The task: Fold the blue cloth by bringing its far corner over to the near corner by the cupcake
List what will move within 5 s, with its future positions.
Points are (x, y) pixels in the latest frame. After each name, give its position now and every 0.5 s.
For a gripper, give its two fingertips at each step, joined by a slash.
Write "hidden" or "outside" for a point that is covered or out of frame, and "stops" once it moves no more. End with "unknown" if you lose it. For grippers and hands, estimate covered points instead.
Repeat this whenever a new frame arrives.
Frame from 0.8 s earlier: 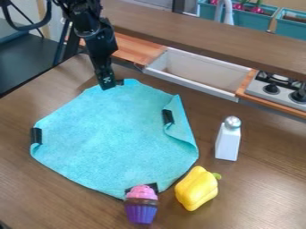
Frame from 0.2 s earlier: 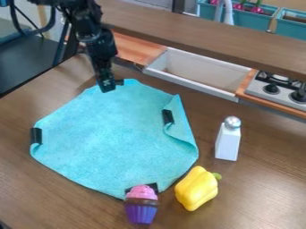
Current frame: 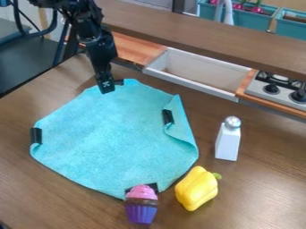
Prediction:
black robot gripper: (108, 92)/(106, 87) (109, 89)/(107, 84) (114, 81)/(111, 76) (118, 81)/(115, 77) (121, 83)/(117, 78) (120, 86)/(117, 80) (119, 89)/(117, 81) (119, 91)/(116, 82) (120, 89)/(117, 83) stops

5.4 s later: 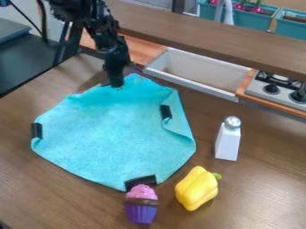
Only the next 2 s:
blue cloth: (115, 132) (117, 137) (118, 143) (120, 145) (123, 147)
black robot gripper: (119, 88)/(117, 85) (119, 109)/(122, 101) (119, 128)/(126, 118) (125, 145)/(134, 136) (131, 163)/(141, 154)

